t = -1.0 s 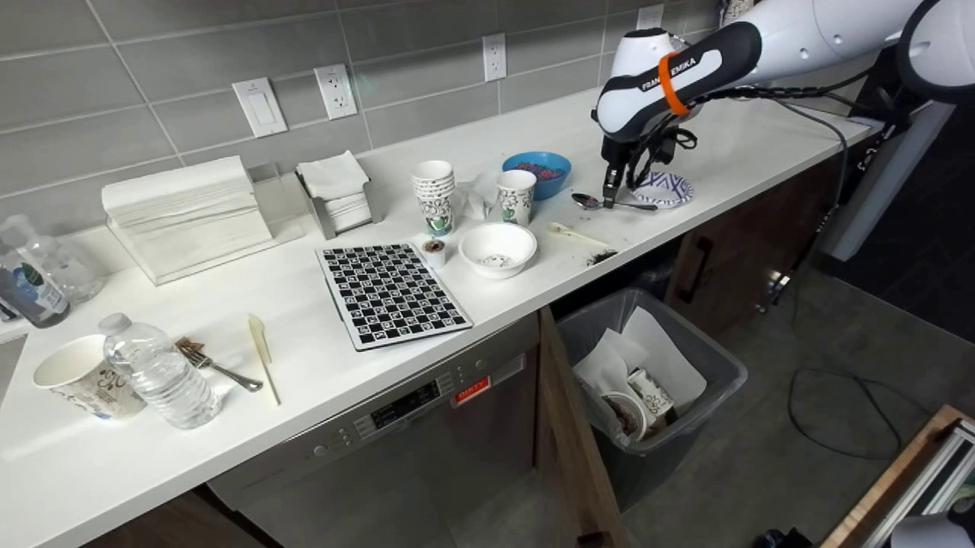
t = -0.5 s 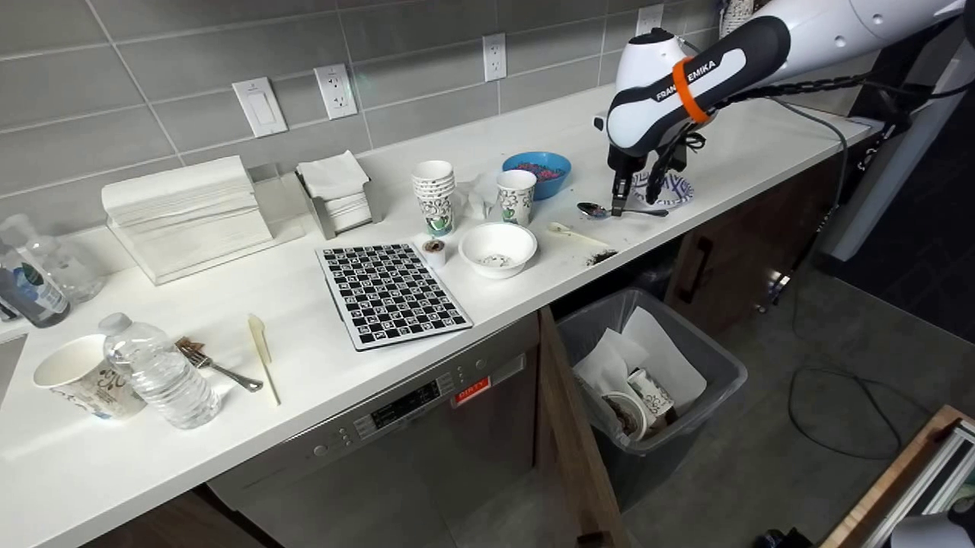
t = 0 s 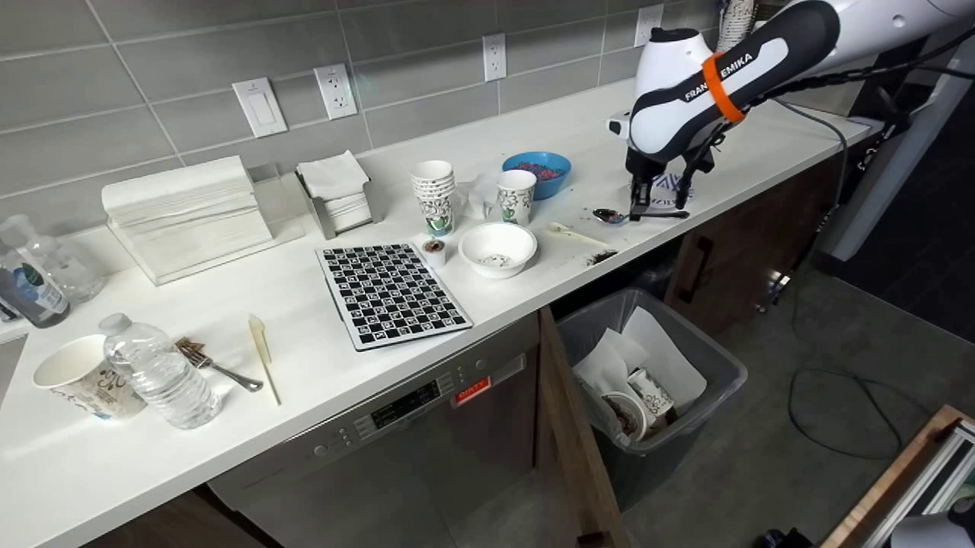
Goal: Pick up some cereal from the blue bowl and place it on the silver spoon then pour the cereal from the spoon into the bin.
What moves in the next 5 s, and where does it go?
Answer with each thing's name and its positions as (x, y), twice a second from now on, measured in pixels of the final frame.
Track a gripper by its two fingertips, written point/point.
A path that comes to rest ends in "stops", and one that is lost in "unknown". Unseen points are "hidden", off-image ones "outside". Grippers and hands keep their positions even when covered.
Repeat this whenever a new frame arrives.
silver spoon: (635, 215) (650, 225) (665, 232) (680, 236) (699, 237) (717, 237) (729, 230) (735, 219) (730, 216) (718, 215) (711, 212)
colorful cereal pieces: (614, 218) (628, 231) (642, 241) (654, 250) (668, 258) (683, 264) hidden hidden hidden hidden hidden
gripper: (633, 216)/(633, 219) (647, 226)/(648, 228) (663, 232)/(664, 235) (675, 235)/(676, 238) (696, 239)/(697, 242) (715, 241)/(717, 244) (731, 236)/(733, 238) (734, 223)/(736, 224) (729, 219)/(731, 220) (719, 217)/(721, 219) (711, 216)/(713, 217)

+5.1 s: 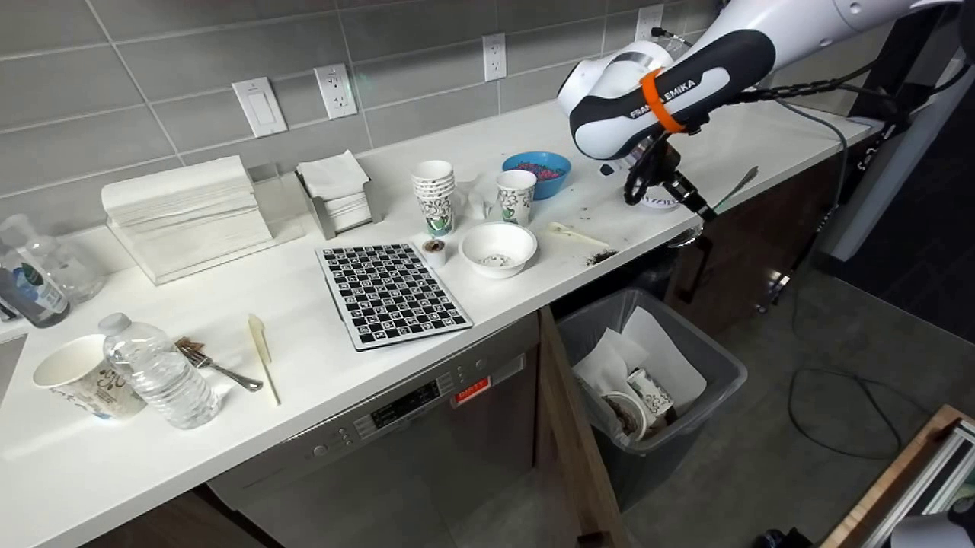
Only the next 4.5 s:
silver spoon: (710, 212) (700, 207) (684, 204) (665, 195) (644, 189) (620, 193) (610, 197) (603, 201) stops
gripper: (711, 215)/(712, 216) (698, 210)/(699, 212) (684, 207)/(684, 210) (662, 194)/(661, 197) (641, 189)/(640, 191) (617, 193)/(615, 194) (607, 197)/(605, 198) (600, 202)/(598, 203) (599, 199)/(592, 202) (605, 185)/(583, 193)

